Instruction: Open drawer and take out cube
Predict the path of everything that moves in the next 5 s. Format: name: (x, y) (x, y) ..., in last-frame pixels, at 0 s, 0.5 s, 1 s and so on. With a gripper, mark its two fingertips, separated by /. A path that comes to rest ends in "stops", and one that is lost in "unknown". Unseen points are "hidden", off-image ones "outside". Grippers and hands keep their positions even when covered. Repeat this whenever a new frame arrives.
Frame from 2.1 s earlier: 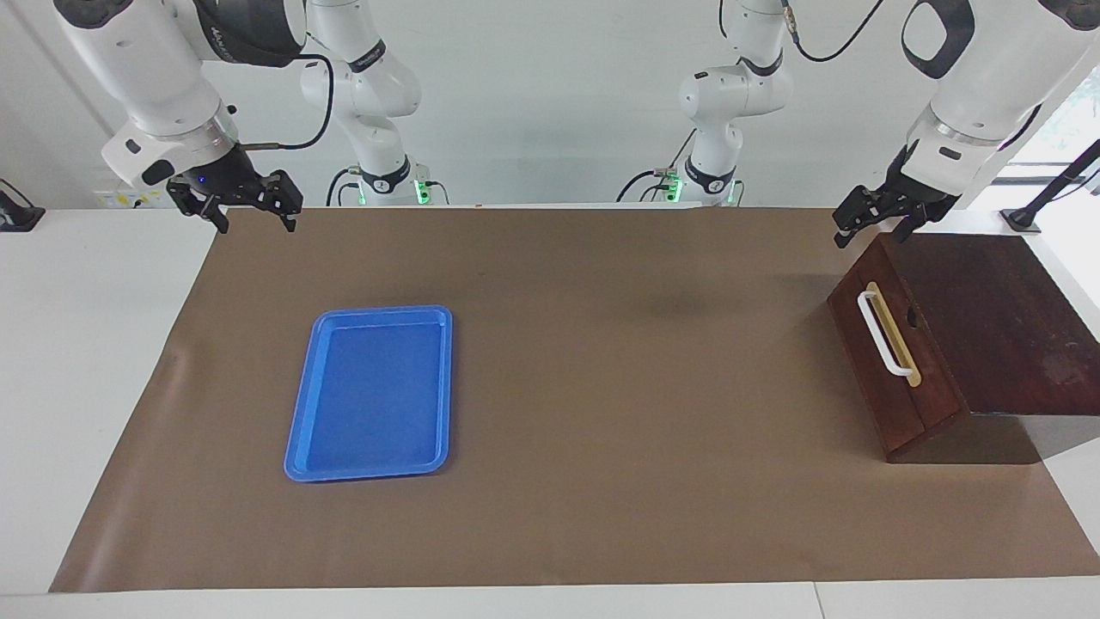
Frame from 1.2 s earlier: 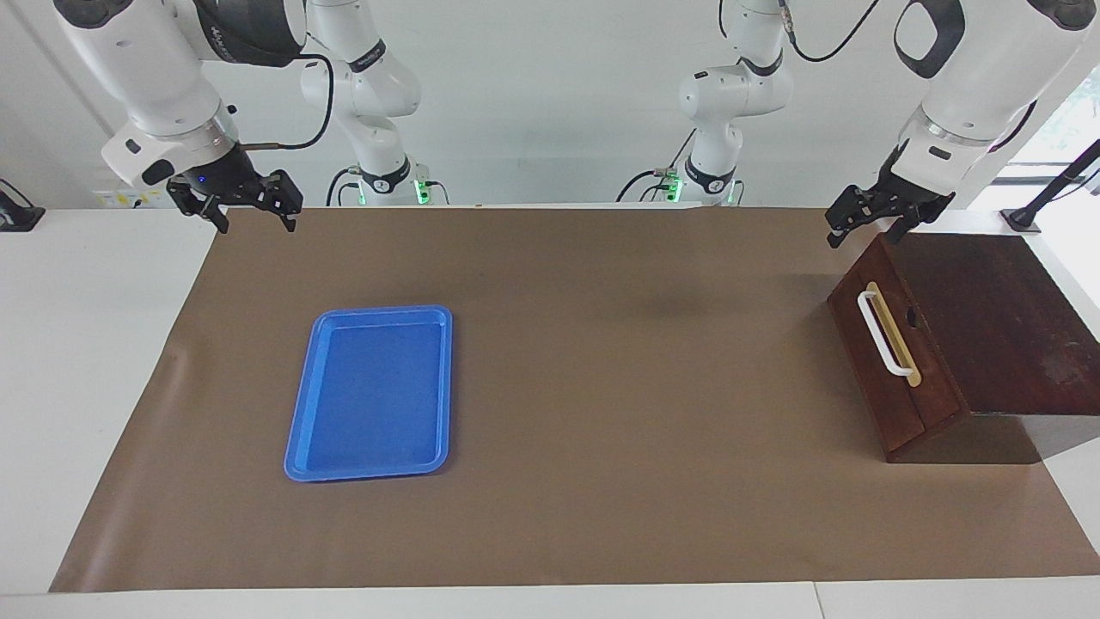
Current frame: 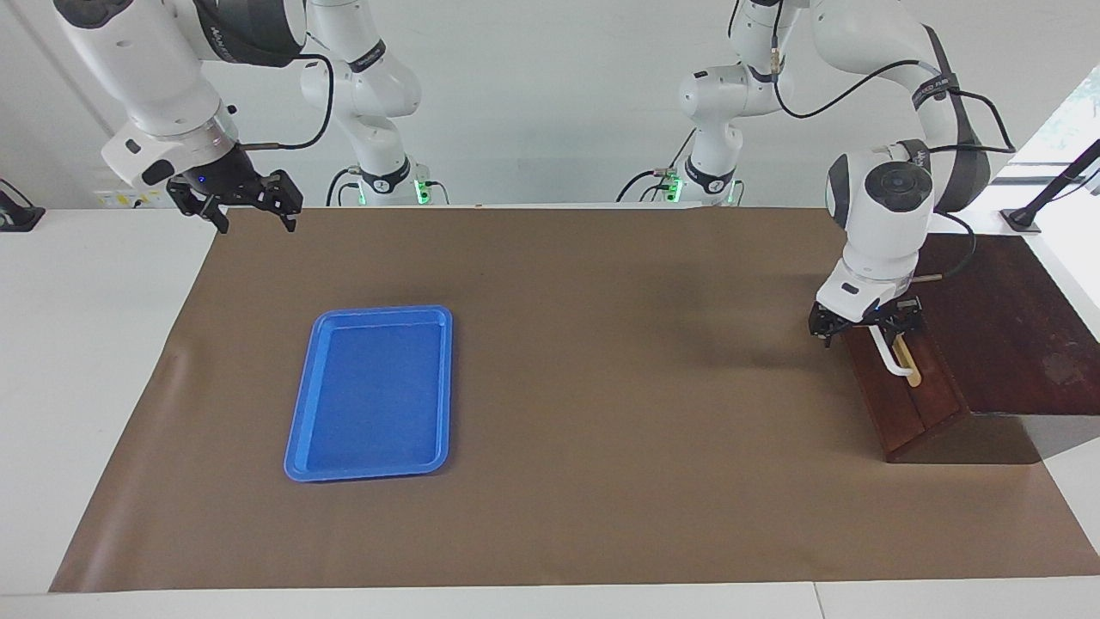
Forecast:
wooden drawer with white handle: (952, 340) (952, 340) (947, 340) (903, 340) (884, 340) (870, 340) (863, 340) stops
yellow cube: hidden hidden hidden (882, 315) (862, 315) (849, 315) stops
robot's left gripper: (831, 343)/(888, 341) (834, 345)/(891, 343) (825, 348)/(880, 347) (774, 353)/(829, 352) (763, 353)/(816, 351) (743, 351)/(796, 350) (742, 346)/(795, 344) (757, 331)/(811, 321) (849, 313)/(888, 285) (880, 330)/(880, 288) (874, 331)/(863, 289)
robot's right gripper: (227, 228)/(289, 227) (227, 228)/(289, 227) (221, 225)/(284, 224) (231, 224)/(292, 224) (280, 219)/(329, 229) (352, 222)/(390, 243) (414, 242)/(439, 274) (446, 254)/(467, 289) stops

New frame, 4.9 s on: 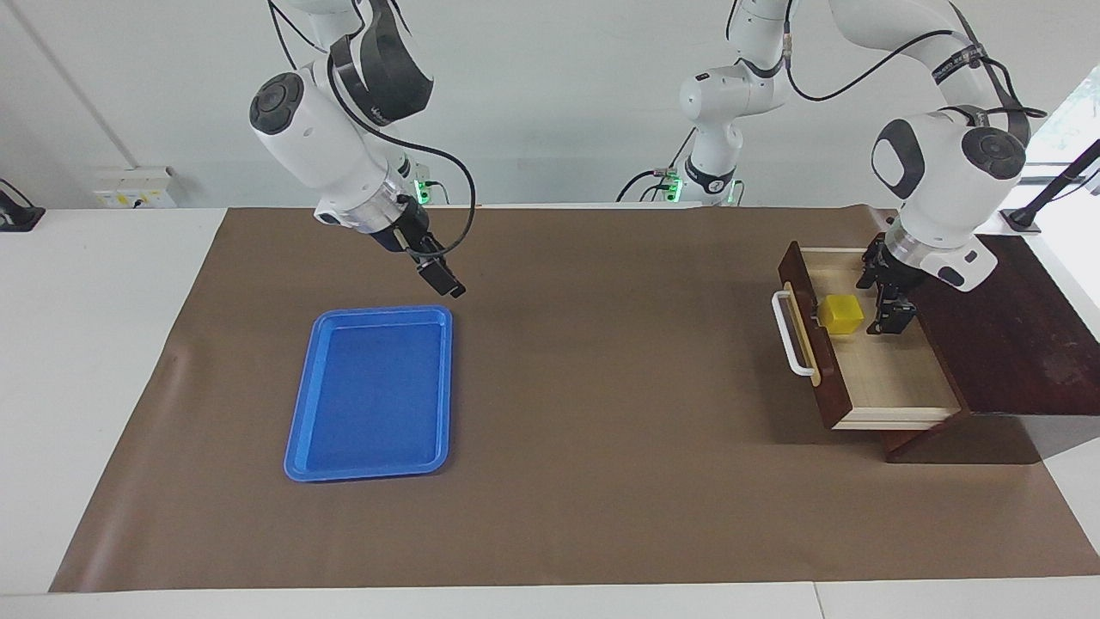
yellow cube: (841, 315) (840, 315) (840, 313) (844, 303) (811, 279) (693, 274) (645, 267) (621, 264) (607, 261) stops
robot's left gripper: (875, 331)/(864, 289) (866, 330)/(850, 289) (857, 326)/(847, 302) (874, 316)/(862, 292) (826, 298)/(814, 272) (710, 288)/(701, 263) (665, 282)/(656, 258) (632, 276)/(623, 253) stops
robot's right gripper: (441, 256)/(459, 292) (441, 256)/(459, 292) (441, 256)/(459, 293) (441, 258)/(460, 294) (444, 258)/(462, 295) (488, 258)/(502, 297) (540, 249)/(555, 289) (573, 265)/(590, 307) (589, 273)/(604, 317) (589, 260)/(605, 304) (594, 247)/(611, 289)

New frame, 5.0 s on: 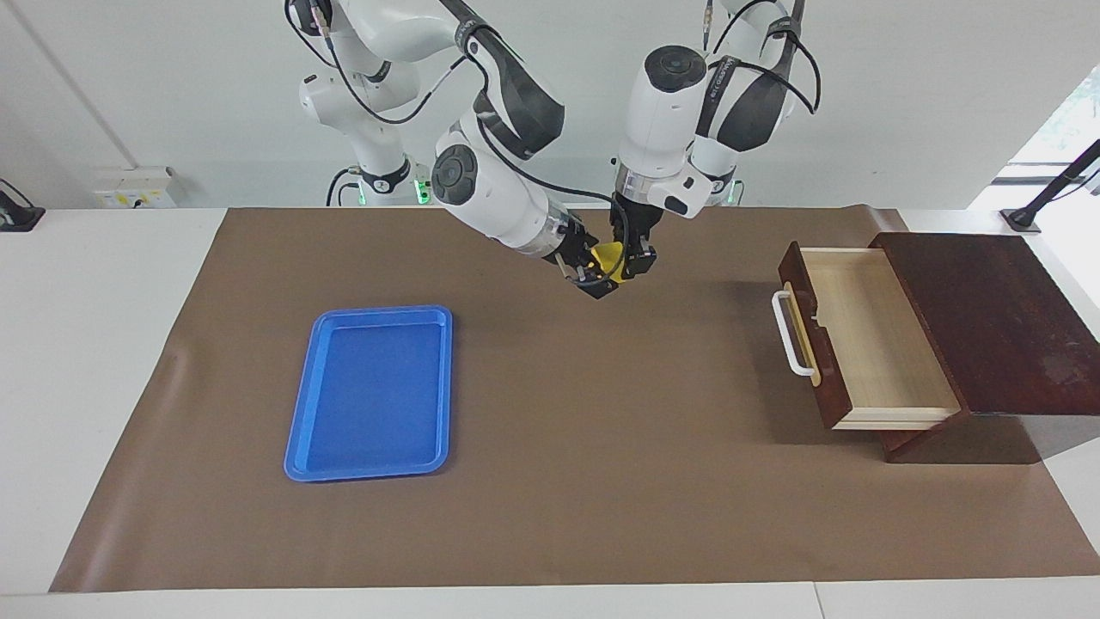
wooden drawer with white handle: (861, 340) (861, 340) (861, 340) (861, 340) (861, 340) (861, 340) (861, 340) (868, 340) (897, 340) (939, 340) (952, 340)
yellow cube: (607, 261) (607, 261) (608, 261) (608, 262) (605, 267) (553, 298) (464, 327) (401, 334) (378, 338) (370, 352) (372, 361)
robot's left gripper: (628, 277)/(619, 254) (628, 277)/(619, 254) (628, 277)/(619, 255) (632, 280)/(619, 251) (693, 299)/(667, 260) (758, 326)/(735, 285) (793, 341)/(777, 300) (819, 348)/(803, 307) (868, 347)/(844, 307) (908, 345)/(881, 306) (907, 331)/(884, 288)
robot's right gripper: (594, 247)/(611, 288) (594, 245)/(611, 286) (601, 257)/(611, 281) (601, 257)/(612, 281) (598, 260)/(609, 283) (549, 290)/(556, 316) (458, 323)/(462, 347) (400, 327)/(403, 349) (371, 330)/(374, 352) (367, 345)/(370, 367) (375, 356)/(375, 379)

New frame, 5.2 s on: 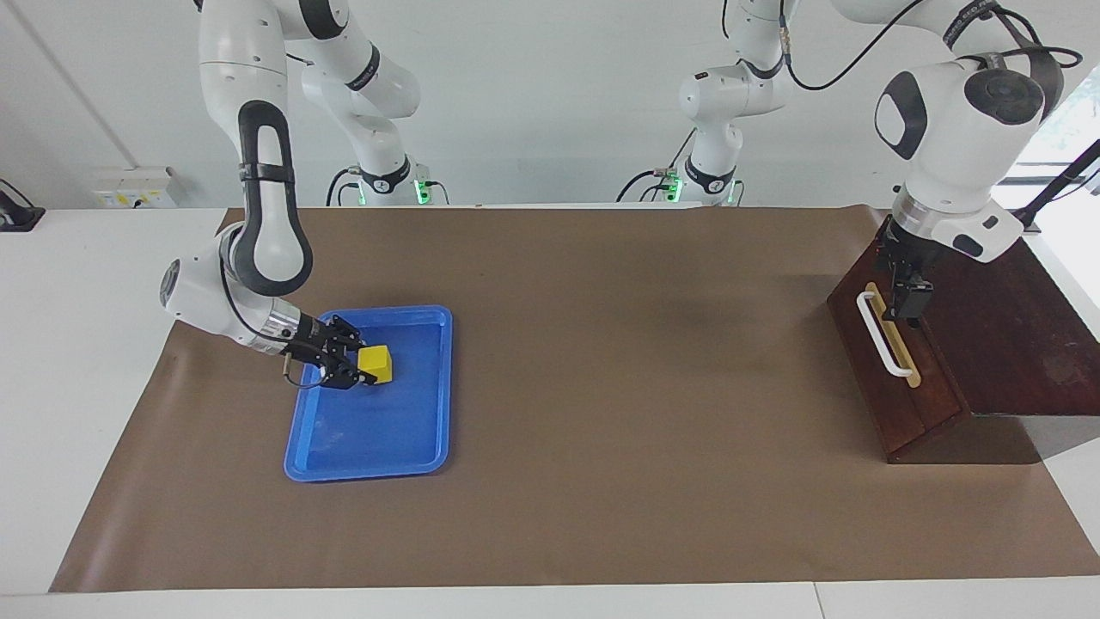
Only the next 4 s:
robot's left gripper: (893, 318)/(880, 273) (844, 265)/(866, 230) (822, 244)/(870, 226) (808, 242)/(860, 230) (809, 238)/(864, 229) stops
robot's right gripper: (375, 358)/(375, 380) (374, 349)/(374, 386) (377, 324)/(384, 360) (336, 266)/(354, 298) (301, 219)/(337, 238) (255, 206)/(310, 207) (223, 197)/(289, 189) (233, 244)/(295, 235) (230, 236)/(293, 228)

